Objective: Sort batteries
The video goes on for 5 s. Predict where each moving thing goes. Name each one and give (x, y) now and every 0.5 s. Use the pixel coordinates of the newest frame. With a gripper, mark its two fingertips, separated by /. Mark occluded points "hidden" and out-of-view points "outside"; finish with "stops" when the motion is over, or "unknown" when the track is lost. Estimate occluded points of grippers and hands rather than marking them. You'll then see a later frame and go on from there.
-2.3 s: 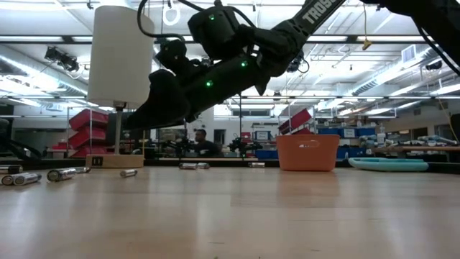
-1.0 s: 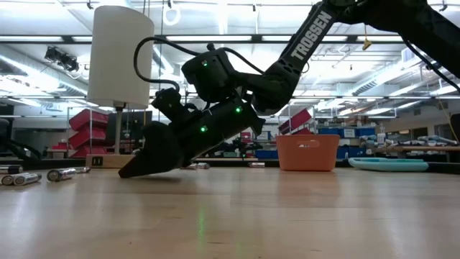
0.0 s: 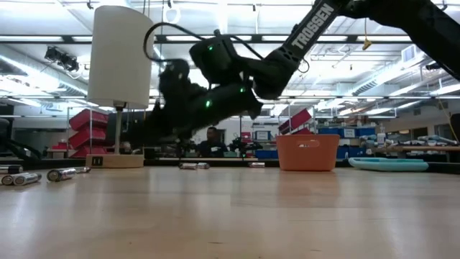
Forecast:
silver and black battery: (126, 146) (119, 80) (118, 62) (119, 44) (119, 40) (120, 40) (120, 40) (115, 39) (89, 35) (98, 177) (96, 176)
robot's left gripper: outside (57, 37)/(50, 42) (110, 30)/(107, 36) (111, 34)/(108, 41) (120, 33)/(119, 41) (124, 36)/(123, 43) (124, 36)/(124, 41) (124, 38)/(124, 39) (108, 31)/(107, 32) outside outside
robot's right gripper: (122, 141)/(128, 145) (122, 63)/(119, 83) (122, 49)/(117, 69) (126, 27)/(119, 48) (124, 28)/(118, 49) (124, 28)/(118, 49) (124, 28)/(118, 48) (125, 25)/(118, 50) (139, 28)/(128, 56) (142, 28)/(130, 55) (119, 92)/(115, 105)

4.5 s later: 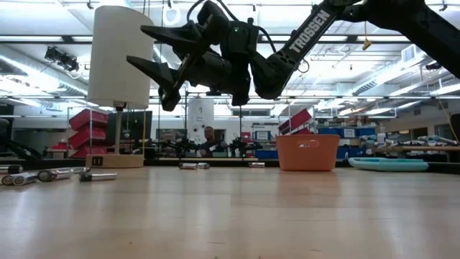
silver and black battery: (98, 177) (96, 176) (94, 176) (94, 176) (95, 176) (96, 176) (96, 176) (96, 171) (65, 108) (45, 65) (49, 60)
robot's left gripper: outside outside outside outside outside outside outside outside (20, 44)/(19, 44) (18, 80)/(7, 81) (48, 65)/(35, 66)
robot's right gripper: (142, 28)/(130, 55) (119, 92)/(115, 105) (111, 122)/(116, 122) (112, 126)/(117, 126) (87, 126)/(96, 126) (92, 178)/(101, 173) (103, 191)/(106, 190) (104, 186)/(105, 186) (73, 114)/(74, 114) (60, 75)/(60, 75) (55, 63)/(56, 63)

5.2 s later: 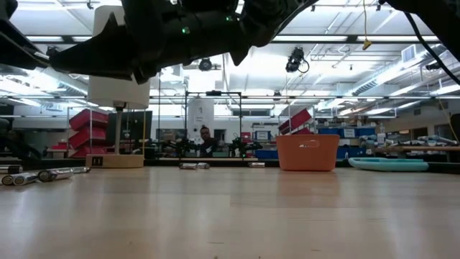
silver and black battery: (49, 60) (49, 60) (49, 60) (31, 33) hidden hidden hidden hidden hidden hidden hidden
robot's left gripper: (48, 65)/(35, 66) (45, 65)/(38, 66) (41, 66)/(39, 66) (19, 35)/(16, 35) outside outside outside outside outside outside outside
robot's right gripper: (55, 63)/(56, 63) (55, 63)/(56, 63) (54, 62)/(58, 66) (70, 90)/(77, 96) (97, 101)/(103, 106) (99, 102)/(104, 108) (98, 102)/(103, 107) (97, 100)/(102, 105) (96, 99)/(102, 104) (104, 98)/(111, 101) (149, 102)/(156, 102)

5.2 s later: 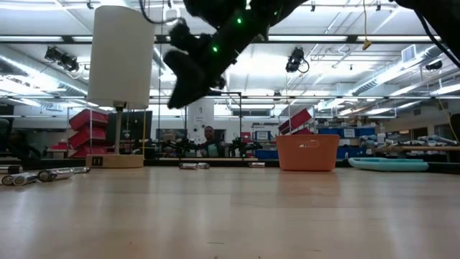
robot's right gripper: (170, 109)/(176, 109) (205, 123)/(212, 125) (198, 117)/(205, 120) (201, 119)/(207, 121) (202, 121)/(209, 124) (195, 131)/(202, 134) (194, 131)/(199, 135) (198, 136)/(203, 139) (189, 128)/(193, 131) (174, 121)/(178, 124) (123, 96)/(127, 98)

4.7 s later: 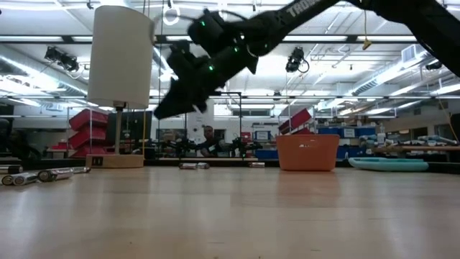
silver and black battery: (55, 175) (55, 175) (55, 175) (55, 175) (55, 175) (55, 175) (55, 175) (55, 175) (52, 174) (64, 153) (131, 67)
robot's left gripper: outside (35, 12)/(28, 6) (76, 73)/(77, 73) (89, 43)/(88, 42) (75, 112)/(76, 112) (76, 131)/(81, 129) (58, 153)/(72, 151) (48, 171)/(62, 173) (49, 180)/(57, 183) (64, 163)/(65, 163) (141, 79)/(141, 79)
robot's right gripper: (154, 114)/(158, 117) (132, 107)/(136, 106) (208, 107)/(207, 105) (252, 72)/(252, 72) (256, 68)/(256, 67) (255, 69)/(255, 69) (253, 67)/(253, 67) (253, 67)/(253, 67) (251, 64)/(251, 64) (247, 57)/(247, 57) (228, 36)/(228, 37)

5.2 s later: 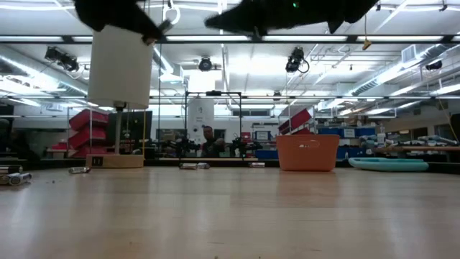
robot's left gripper: (158, 35)/(159, 35) outside outside outside outside outside outside outside outside (104, 13)/(106, 16) (96, 29)/(96, 34)
robot's right gripper: (206, 25)/(206, 26) (202, 13)/(203, 14) (202, 19)/(203, 20) (202, 19)/(203, 20) (203, 24)/(204, 25) (203, 25)/(204, 25) (203, 25)/(204, 25) (203, 25)/(204, 26) (199, 3)/(200, 5) (190, 44)/(191, 45) (176, 75)/(177, 75)

